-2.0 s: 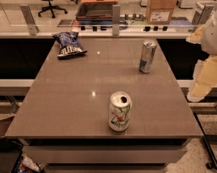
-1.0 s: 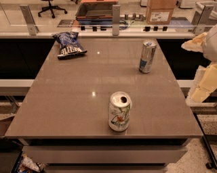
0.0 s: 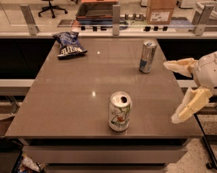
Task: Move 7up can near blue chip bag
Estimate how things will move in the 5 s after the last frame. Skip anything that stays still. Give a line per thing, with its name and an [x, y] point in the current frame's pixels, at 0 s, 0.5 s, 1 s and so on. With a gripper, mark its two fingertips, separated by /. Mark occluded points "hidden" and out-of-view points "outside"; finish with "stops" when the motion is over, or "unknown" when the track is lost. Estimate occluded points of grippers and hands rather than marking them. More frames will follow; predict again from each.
7up can: [120, 111] [120, 111] [120, 111] [120, 111] [120, 111] [120, 112] [119, 113] [117, 112] [116, 111] [111, 93] [104, 72]
robot gripper: [164, 64]/[173, 121] [157, 72]/[165, 131] [148, 76]/[155, 136] [138, 78]/[143, 138] [128, 79]/[132, 139] [119, 89]/[119, 126] [115, 94]/[113, 120] [113, 93]/[112, 119] [112, 92]/[111, 118] [107, 76]/[105, 98] [100, 56]/[96, 75]

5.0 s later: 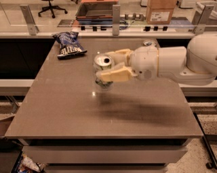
7up can: [104, 72] [94, 58] [84, 45] [87, 41] [90, 40] [91, 42] [90, 42] [89, 43] [89, 47] [88, 48] [87, 48]
robot gripper: [100, 56]/[96, 75] [89, 44]/[85, 60] [79, 31]/[75, 45] [81, 28]/[77, 40] [84, 28]/[80, 38] [85, 30]/[81, 39] [84, 30]/[81, 39] [83, 32]/[79, 40] [83, 35]/[79, 43] [82, 36]/[79, 44] [82, 36]/[78, 44]

